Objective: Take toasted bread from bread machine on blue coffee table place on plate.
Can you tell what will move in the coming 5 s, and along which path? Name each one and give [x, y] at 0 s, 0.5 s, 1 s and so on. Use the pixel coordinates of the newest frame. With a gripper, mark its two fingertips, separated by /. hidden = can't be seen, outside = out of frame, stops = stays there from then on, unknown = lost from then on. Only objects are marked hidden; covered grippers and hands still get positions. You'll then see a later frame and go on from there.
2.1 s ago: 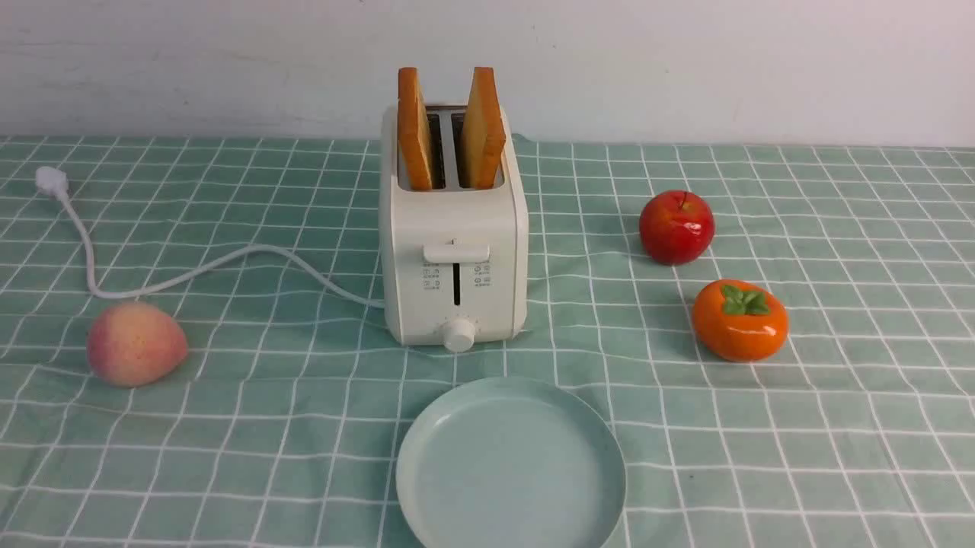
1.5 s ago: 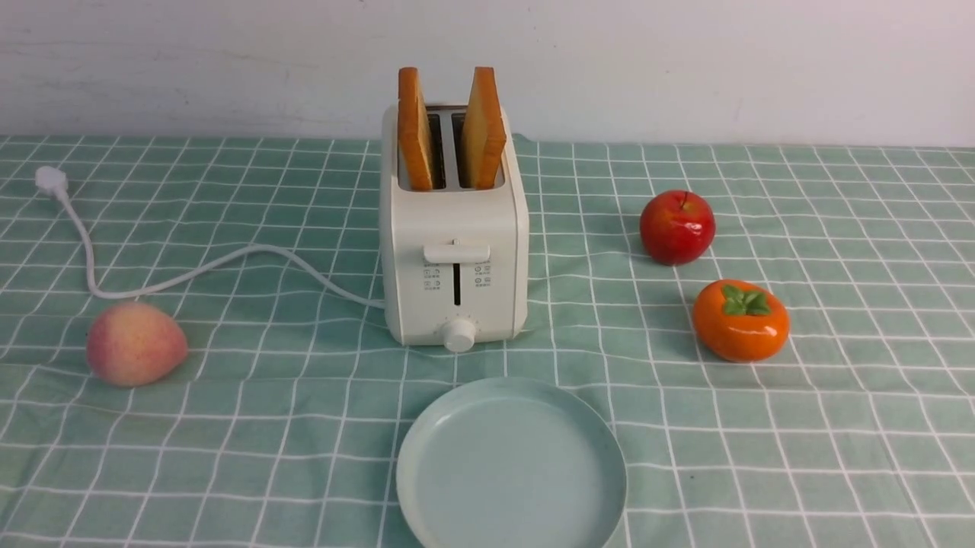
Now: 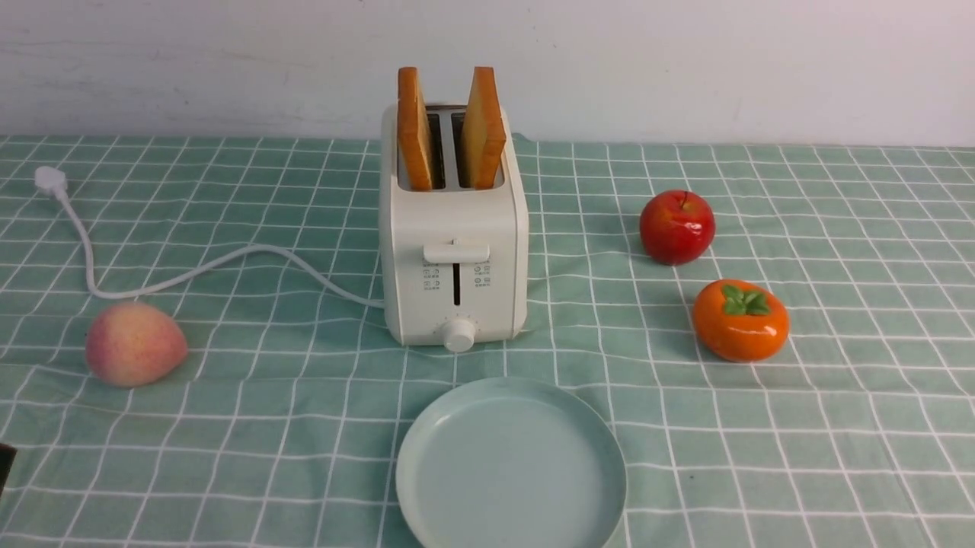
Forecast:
toasted bread slice: [483, 139] [483, 139] [483, 139] [483, 139] [483, 139] [573, 75] [663, 12] [632, 247] [495, 452] [526, 464] [532, 464]
robot's left gripper: outside outside outside outside/[22, 342] [210, 422]/[245, 416] [277, 458]/[309, 454] [276, 421]/[307, 416] [286, 403]/[317, 395] [283, 362]/[326, 348] [307, 76]/[391, 46] [373, 114]/[439, 104]
robot's right gripper: outside outside [953, 190]/outside [649, 148]/[670, 155] [457, 93]/[496, 90] [462, 131]/[493, 127] outside [646, 217]/[655, 223] [528, 407]/[549, 411] [588, 453]/[637, 422] [885, 444]/[943, 416]

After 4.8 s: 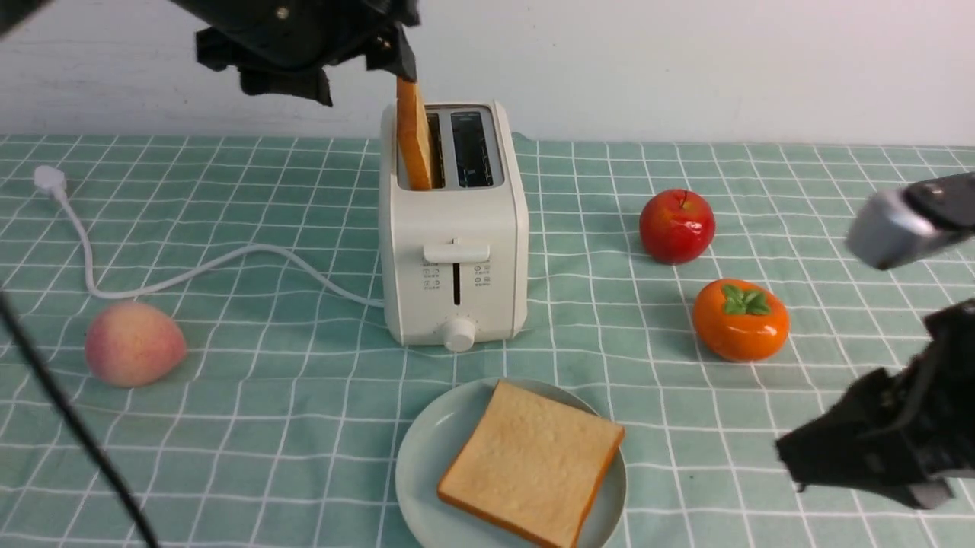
toasted bread slice: [414, 139] [405, 100] [433, 187] [486, 356] [497, 434] stops
robot's left gripper: [341, 90]/[418, 73] [402, 109]/[416, 107] outside [474, 361]/[477, 358] [408, 419]/[458, 391] [357, 405]/[402, 401] outside outside outside outside outside
robot's right gripper: [779, 463]/[829, 432] [963, 439]/outside outside outside outside outside outside stops

